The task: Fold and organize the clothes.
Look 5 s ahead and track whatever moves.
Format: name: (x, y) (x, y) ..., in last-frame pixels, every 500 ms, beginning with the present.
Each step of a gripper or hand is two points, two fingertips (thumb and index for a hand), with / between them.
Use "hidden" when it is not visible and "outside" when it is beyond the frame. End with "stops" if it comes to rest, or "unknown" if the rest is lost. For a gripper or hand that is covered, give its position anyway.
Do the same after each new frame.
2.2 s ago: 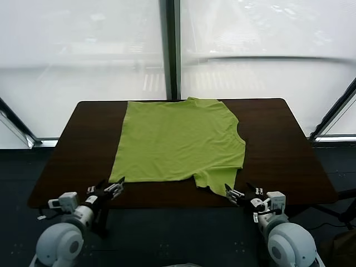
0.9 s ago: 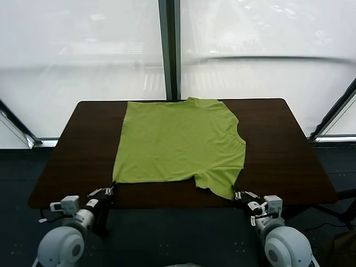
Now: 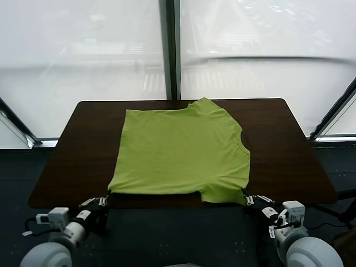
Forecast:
green t-shirt: (184, 152) (184, 141) (183, 138) (182, 135) (182, 134) (182, 134) (182, 135) (183, 140) (183, 144) (183, 149) (182, 153)
robot's left gripper: (109, 181)/(111, 181) (110, 154)/(112, 153) (115, 140)/(117, 139) (115, 137)/(117, 137) (116, 135)/(122, 135) (109, 144)/(129, 142) (112, 155)/(131, 153) (120, 157)/(123, 157) (114, 161)/(116, 161) (108, 174)/(110, 174) (97, 184)/(112, 184)
robot's right gripper: (244, 181)/(242, 181) (245, 159)/(243, 159) (237, 142)/(236, 142) (230, 135)/(228, 135) (242, 137)/(223, 138) (251, 152)/(230, 156) (251, 157)/(234, 160) (243, 161)/(241, 161) (252, 174)/(251, 174) (256, 187)/(253, 188) (268, 182)/(246, 186)

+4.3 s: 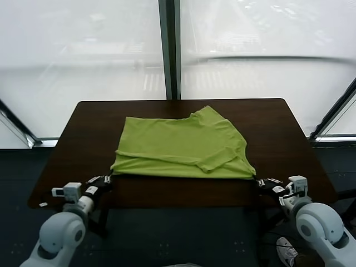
green t-shirt: (183, 147) (182, 151) (181, 155) (180, 159) (180, 159) (180, 159) (180, 159) (181, 158) (182, 157) (182, 156) (184, 154)
human hand: outside outside outside (355, 72)/(349, 79) (352, 73)/(344, 82) (350, 75)/(338, 84) (348, 74)/(337, 83) (346, 73)/(335, 82) (346, 72)/(335, 81) (349, 71)/(337, 79) (353, 69)/(341, 77)
robot's left gripper: (110, 169)/(112, 169) (104, 184)/(109, 185) (91, 165)/(114, 164) (107, 129)/(126, 124) (113, 122)/(130, 118) (113, 126)/(131, 123) (113, 127)/(130, 124) (117, 125)/(131, 122) (120, 121)/(128, 120) (126, 119)/(127, 119) (125, 116)/(126, 116)
robot's right gripper: (257, 186)/(255, 186) (265, 187)/(245, 191) (268, 147)/(248, 149) (251, 126)/(233, 127) (236, 120)/(219, 124) (224, 123)/(211, 125) (221, 125)/(212, 127) (220, 126)/(215, 127) (219, 127)/(215, 127) (220, 125)/(218, 125) (224, 115)/(222, 115)

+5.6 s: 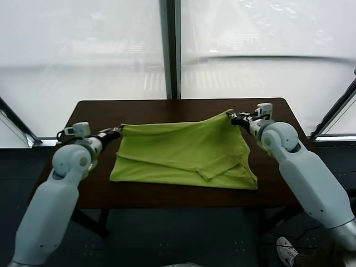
green t-shirt: (186, 153) (185, 159) (184, 164) (184, 165) (184, 165) (184, 165) (184, 165) (184, 165) (184, 165) (185, 163) (185, 162)
robot's left gripper: (122, 124)/(124, 123) (122, 131)/(124, 131) (120, 143)/(122, 143) (119, 158)/(121, 158) (117, 164)/(121, 163) (103, 152)/(123, 149) (113, 140)/(132, 137) (118, 143)/(136, 140) (121, 141)/(135, 138) (127, 138)/(129, 138) (122, 135)/(124, 135)
robot's right gripper: (230, 120)/(229, 120) (238, 141)/(236, 141) (237, 158)/(235, 159) (237, 163)/(235, 164) (248, 159)/(230, 166) (256, 145)/(237, 150) (257, 147)/(239, 148) (247, 145)/(237, 145) (242, 145)/(240, 145) stops

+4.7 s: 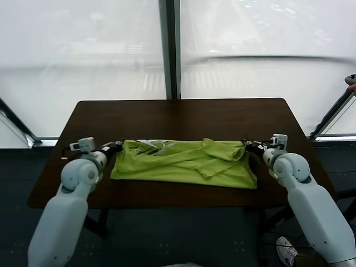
green t-shirt: (185, 162) (186, 161) (186, 161) (187, 161) (187, 161) (187, 161) (187, 161) (151, 160) (115, 160) (130, 158) (144, 157)
human hand: (355, 83)/(347, 90) (355, 82)/(347, 89) (355, 82)/(347, 88) (353, 84)/(346, 90) (351, 90)/(345, 94) (352, 89)/(347, 94) (354, 89)/(349, 93) (354, 88)/(346, 95) (354, 88)/(343, 97) outside outside
robot's left gripper: (123, 136)/(125, 136) (119, 133)/(123, 132) (100, 136)/(119, 131) (105, 139)/(120, 135) (114, 154)/(128, 152) (122, 155)/(135, 153) (130, 154)/(136, 154) (117, 149)/(119, 149) (62, 149)/(64, 148) (91, 140)/(93, 140) (137, 132)/(139, 131)
robot's right gripper: (244, 143)/(242, 143) (247, 143)/(239, 142) (260, 129)/(241, 133) (277, 138)/(253, 145) (287, 148)/(262, 154) (288, 150)/(263, 156) (287, 149)/(262, 154) (281, 144)/(256, 149) (265, 138)/(242, 143) (276, 141)/(251, 146) (288, 149)/(261, 152)

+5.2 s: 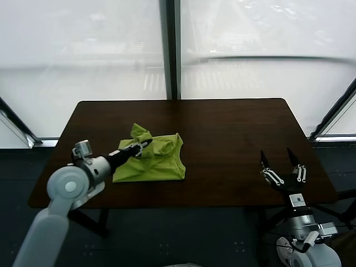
robot's left gripper: (148, 135)/(150, 135) (161, 141)/(163, 140) (173, 153)/(185, 148) (172, 140)/(188, 135) (133, 134)/(152, 132) (122, 138)/(142, 135) (120, 140)/(139, 136) (120, 141)/(139, 138) (121, 141)/(139, 138) (118, 145)/(137, 142) (117, 147)/(136, 143)
robot's right gripper: (287, 151)/(261, 153) (289, 153)/(262, 155) (278, 151)/(252, 155) (254, 155)/(231, 160) (195, 159)/(178, 176) (176, 162)/(165, 177) (173, 169)/(172, 171) (180, 166)/(172, 176) (203, 156)/(184, 163) (184, 159)/(165, 162) (179, 160)/(170, 162)

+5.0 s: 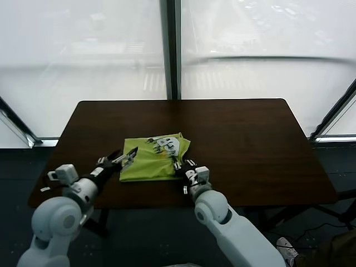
green t-shirt: (154, 158) (191, 153) (222, 150) (234, 148) (234, 148) (234, 148) (234, 148) (210, 144) (165, 137) (185, 146) (193, 147)
robot's left gripper: (117, 146)/(136, 143) (120, 150)/(139, 147) (124, 150)/(143, 147) (126, 151)/(145, 148) (126, 151)/(145, 148) (126, 151)/(145, 147) (123, 152)/(142, 148) (122, 150)/(141, 147) (83, 139)/(101, 133) (59, 138)/(78, 129) (69, 134)/(88, 127)
robot's right gripper: (180, 160)/(169, 162) (198, 161)/(195, 161) (249, 148)/(246, 149) (277, 143)/(257, 150) (259, 126)/(236, 132) (221, 136)/(201, 143) (209, 144)/(193, 151) (202, 146)/(199, 147) (159, 128)/(157, 128) (194, 123)/(192, 123) (241, 144)/(223, 144)

